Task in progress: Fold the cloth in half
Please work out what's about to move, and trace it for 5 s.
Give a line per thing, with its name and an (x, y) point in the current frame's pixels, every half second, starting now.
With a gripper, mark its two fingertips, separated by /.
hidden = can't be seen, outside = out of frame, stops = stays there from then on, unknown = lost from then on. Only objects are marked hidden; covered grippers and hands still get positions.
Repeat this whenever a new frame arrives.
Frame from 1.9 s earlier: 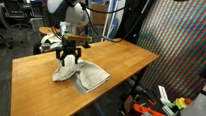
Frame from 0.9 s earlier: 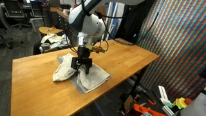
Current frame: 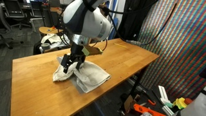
gripper: (77, 69)/(66, 73) (69, 64)/(57, 70) (70, 62)/(58, 72) (65, 63)/(52, 75) (67, 64)/(55, 75) (63, 63)/(49, 73) (60, 66)/(46, 75) (60, 70)/(47, 80) (59, 75)/(50, 82) (58, 79)/(53, 83) (56, 74)/(54, 76)

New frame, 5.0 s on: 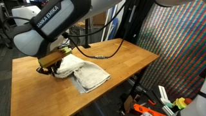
gripper: (56, 74)/(54, 76) (58, 63)/(56, 64) (61, 57)/(59, 57) (64, 46)/(62, 46) (66, 44)/(61, 44) (61, 50)/(48, 52) (61, 56)/(48, 61) (63, 57)/(52, 61) (62, 58)/(58, 60) (63, 59)/(62, 59) (65, 52)/(65, 53)

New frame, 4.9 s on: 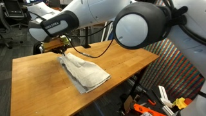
white cloth: (86, 72) (85, 71) (85, 70) (85, 68) (84, 67) (84, 69) (84, 70) (83, 71) stops
gripper: (64, 55)/(64, 55) (69, 48)/(68, 48) (75, 45)/(74, 45) (78, 41)/(77, 41) (79, 38)/(79, 38) (70, 43)/(70, 43) (60, 51)/(59, 52) (62, 57)/(60, 58) (67, 53)/(57, 56) (69, 55)/(56, 61) (71, 67)/(59, 76)

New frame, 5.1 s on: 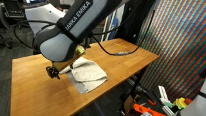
gripper: (71, 68)/(59, 78) (76, 71)/(64, 81) (76, 74)/(69, 81) (76, 76)/(75, 77) (79, 77)/(78, 77) (83, 81)/(83, 81) (78, 82)/(78, 83) (79, 68)/(79, 69) (88, 68)/(88, 68) (91, 82)/(91, 82) (90, 80)/(90, 80)

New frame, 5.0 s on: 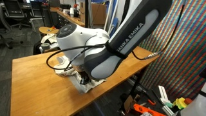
gripper: (90, 80)/(90, 80) (90, 77)/(90, 78) (91, 77)/(91, 78) (92, 78)/(92, 78) (93, 79)/(93, 79) (94, 78)/(94, 79) (97, 69)/(97, 70) (92, 66)/(91, 67) (86, 72)/(86, 72) (82, 78)/(82, 78) (79, 81)/(79, 81)

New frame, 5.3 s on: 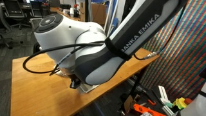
gripper: (81, 82)/(81, 82) (80, 77)/(76, 86) (66, 58)/(54, 71) (59, 50)/(44, 61) (62, 56)/(49, 65) (56, 61)/(42, 67) (60, 62)/(47, 67) (59, 65)/(52, 68) (61, 65)/(59, 65) (61, 56)/(60, 57) (59, 56)/(54, 57)

